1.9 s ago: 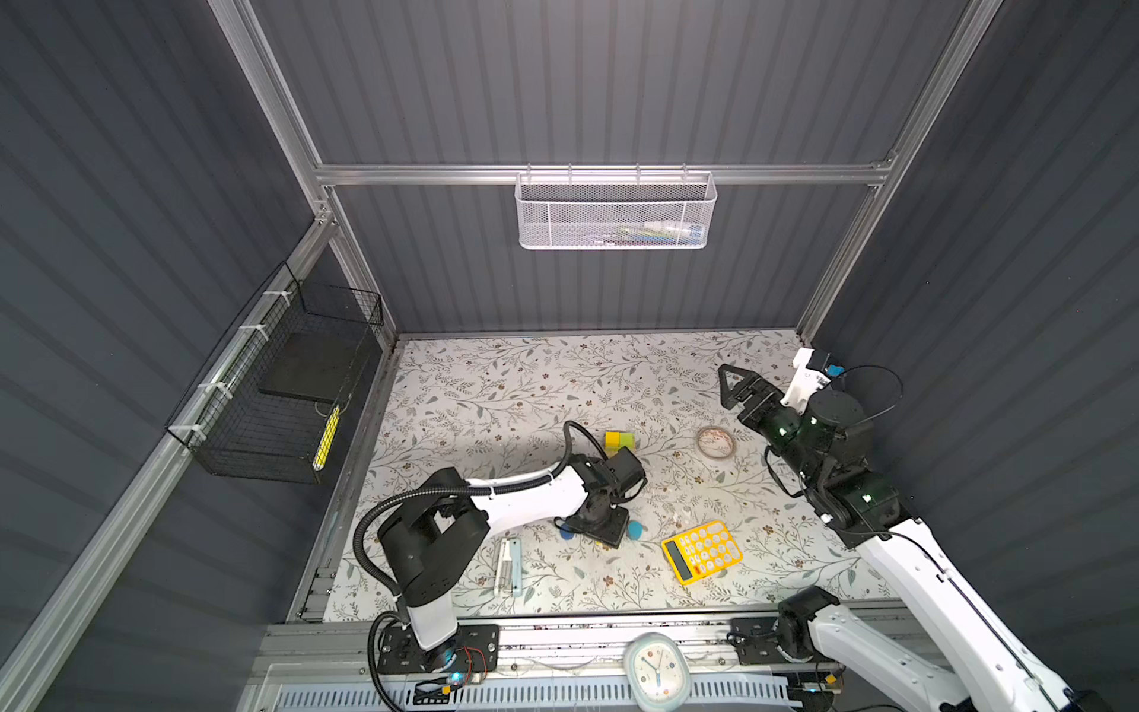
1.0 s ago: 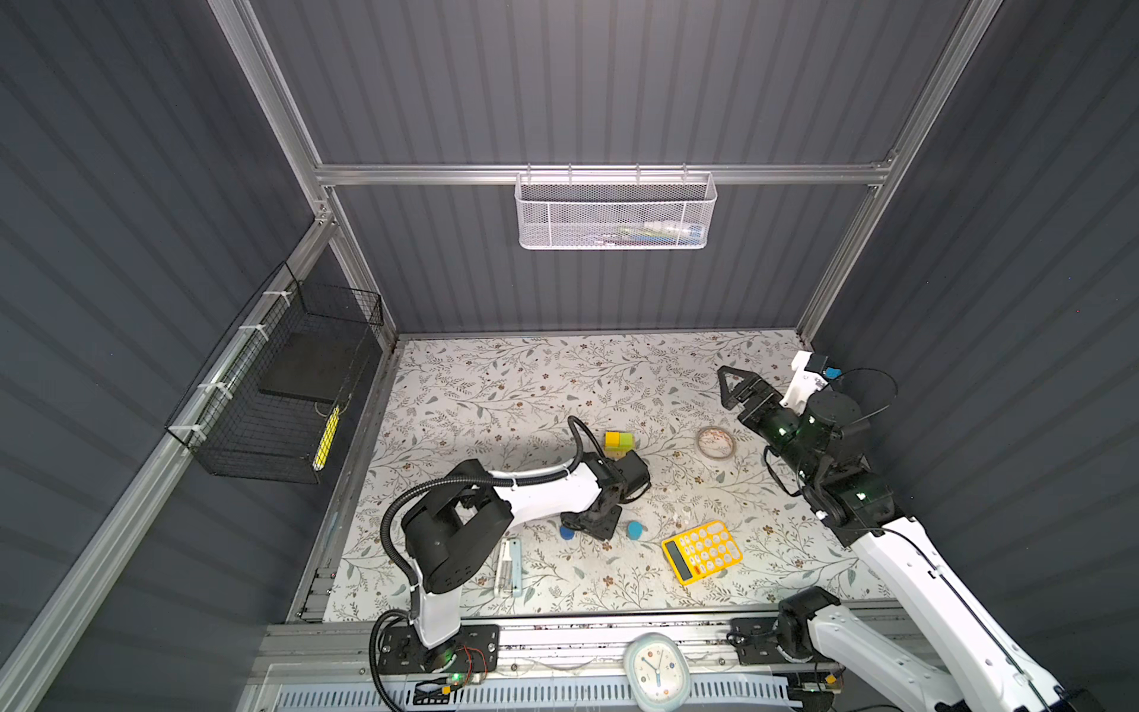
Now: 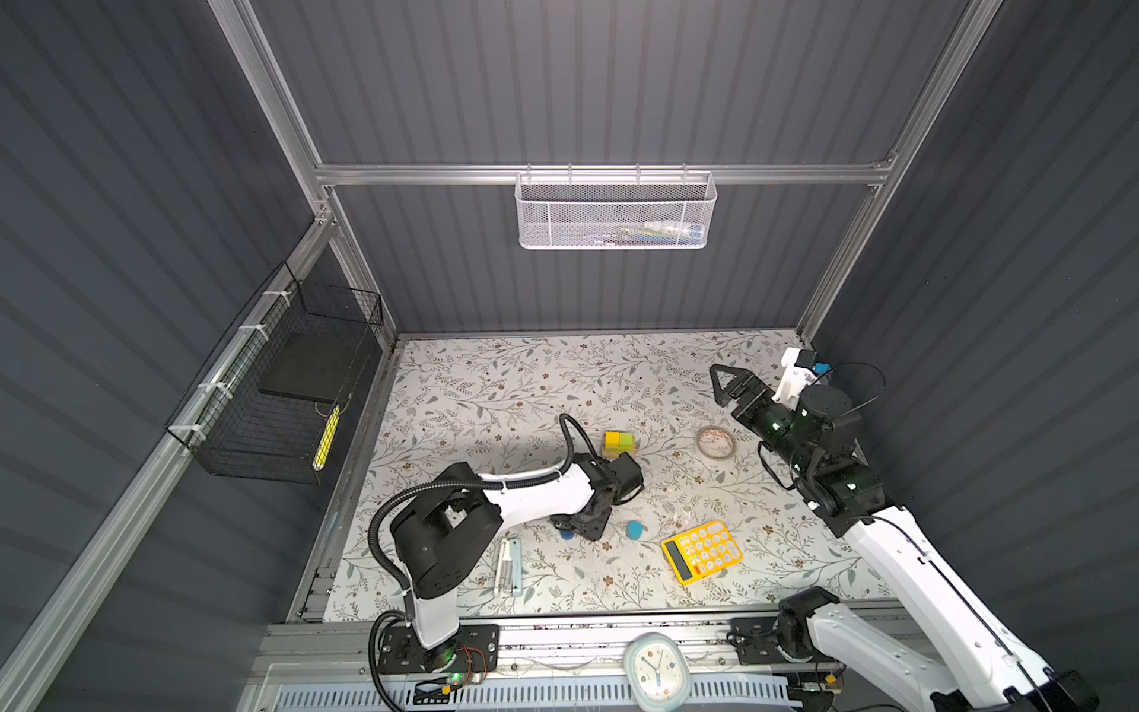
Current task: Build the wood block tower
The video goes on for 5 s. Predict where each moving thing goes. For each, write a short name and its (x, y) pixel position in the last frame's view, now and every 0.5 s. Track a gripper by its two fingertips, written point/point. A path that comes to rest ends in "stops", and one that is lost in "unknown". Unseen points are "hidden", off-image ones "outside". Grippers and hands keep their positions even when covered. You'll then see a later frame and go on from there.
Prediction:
robot's left gripper: (563, 517)/(584, 527) (555, 508)/(576, 516) (552, 499)/(575, 506) (559, 493)/(593, 506) (566, 506)/(604, 523) (571, 499)/(605, 514) stops
robot's right gripper: (713, 367)/(740, 389) (713, 366)/(739, 388) (715, 366)/(741, 389) (725, 369)/(751, 394) stops

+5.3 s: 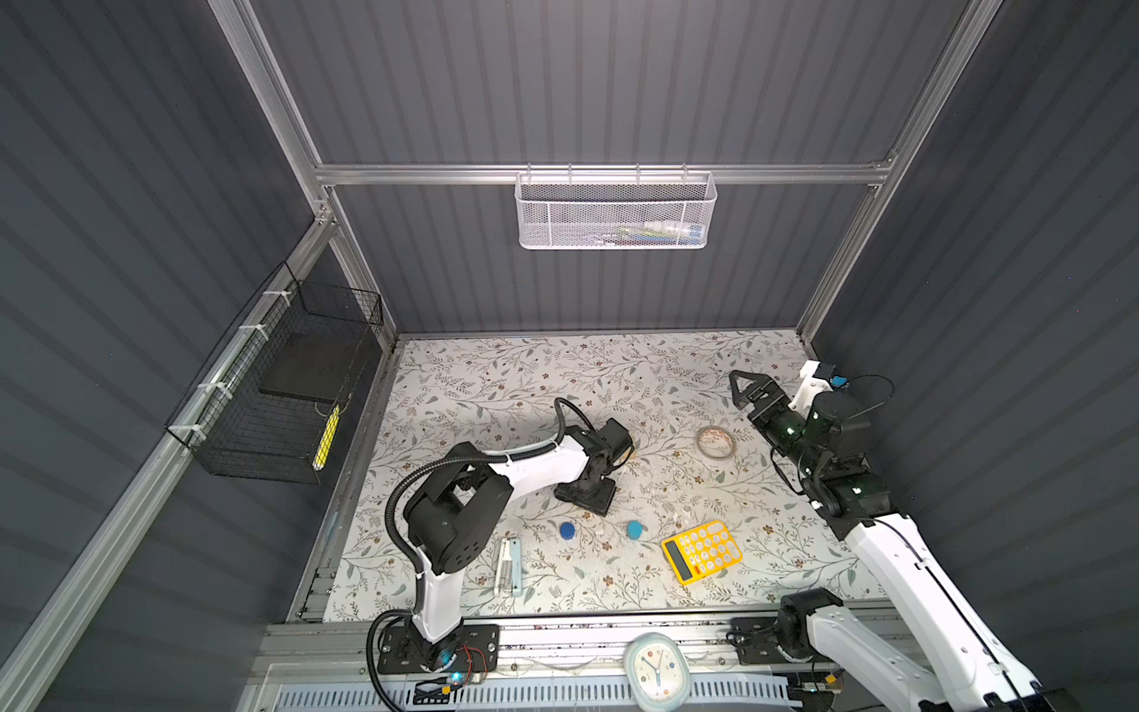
robot's left gripper: (575, 499)/(601, 510) (577, 495)/(602, 505) (587, 463)/(614, 471) (606, 444)/(633, 450) (606, 440)/(633, 444) (607, 438)/(633, 440) (605, 441)/(631, 442) (604, 438)/(630, 438) stops

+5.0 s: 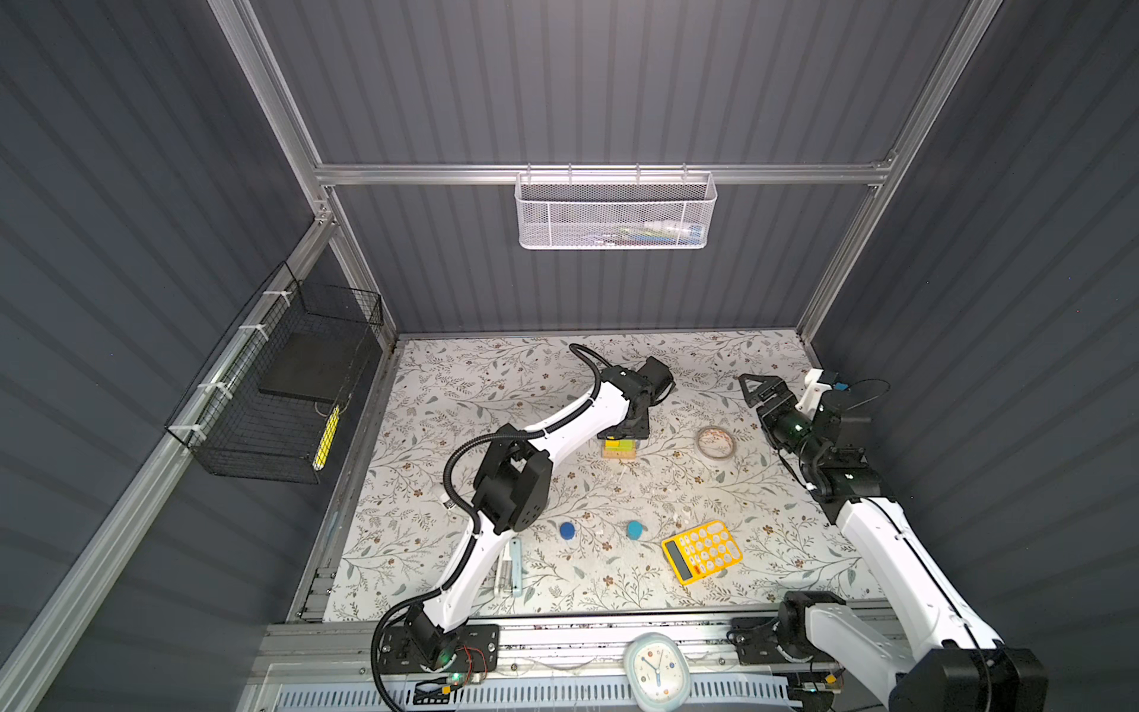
robot's left gripper: (607, 432)/(633, 432) (607, 433)/(633, 433) (606, 435)/(632, 435) (607, 436)/(632, 436) (607, 436)/(633, 436) (606, 437)/(635, 437) (605, 437)/(636, 437) (602, 423)/(639, 423) (586, 427)/(623, 430) (590, 473)/(626, 486) (611, 500)/(644, 519)
robot's right gripper: (742, 377)/(758, 407) (743, 377)/(759, 408) (742, 378)/(757, 409) (741, 378)/(757, 408) (741, 377)/(757, 408) (741, 377)/(756, 408) (741, 378)/(756, 409) (739, 380)/(755, 411) (740, 388)/(758, 421) (751, 393)/(772, 427) (758, 391)/(779, 426)

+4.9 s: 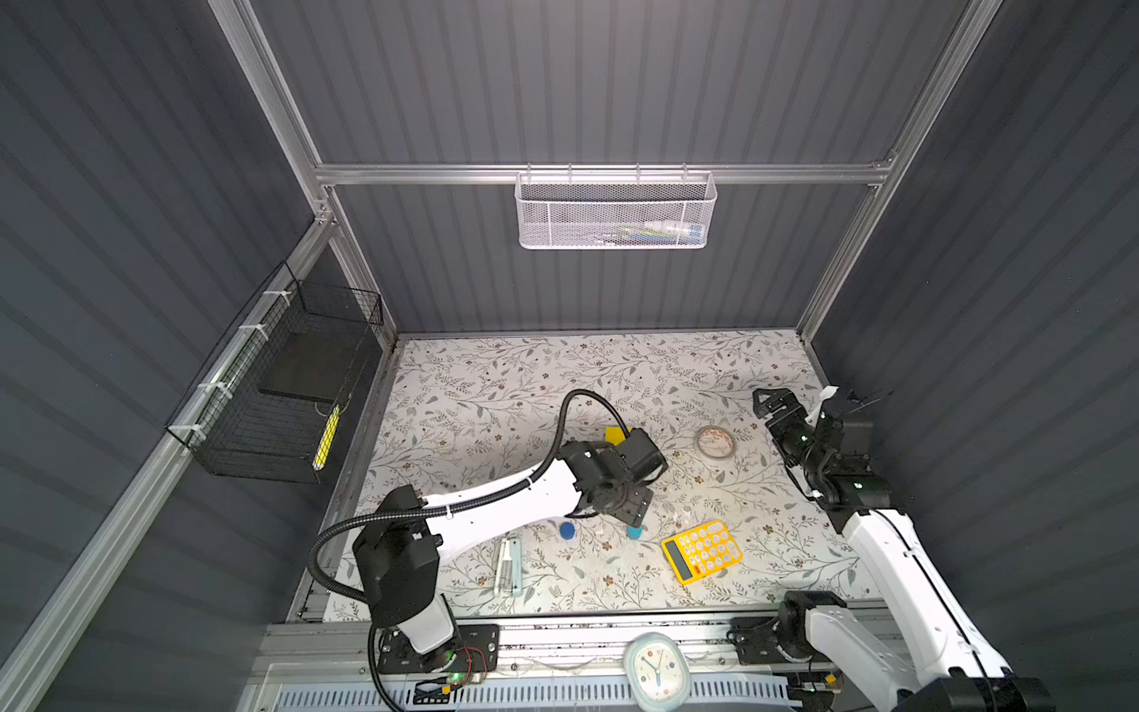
robot's left gripper: (605, 491)/(639, 508) (617, 517)/(649, 537) (628, 519)/(654, 535) (623, 526)/(646, 539) (624, 527)/(644, 539) (623, 526)/(642, 537) (626, 528)/(641, 537) (627, 529)/(640, 536) (635, 506)/(647, 513) (621, 439)/(634, 445) (615, 427)/(626, 433)

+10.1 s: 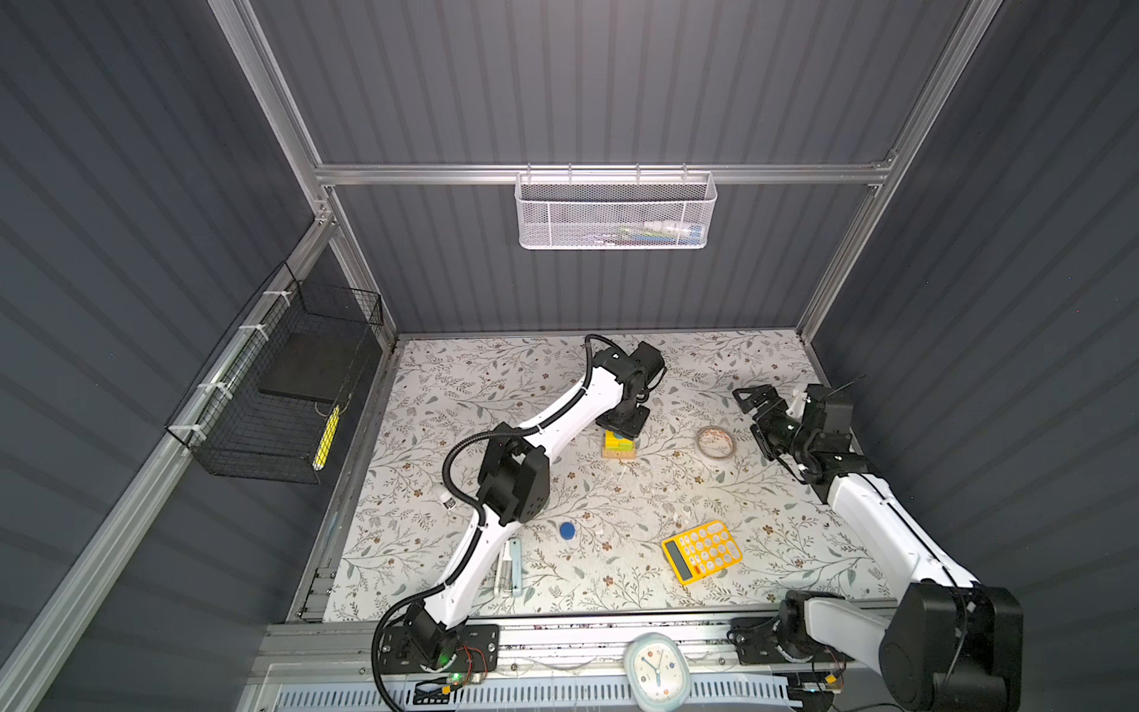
robot's left gripper: (612, 428)/(628, 435) (611, 428)/(625, 435) (611, 428)/(625, 434) (612, 428)/(626, 434) (613, 426)/(626, 431) (607, 422)/(634, 432) (605, 402)/(638, 414) (551, 423)/(590, 435) (531, 487)/(568, 495) (547, 516)/(583, 524) (557, 526)/(584, 530)

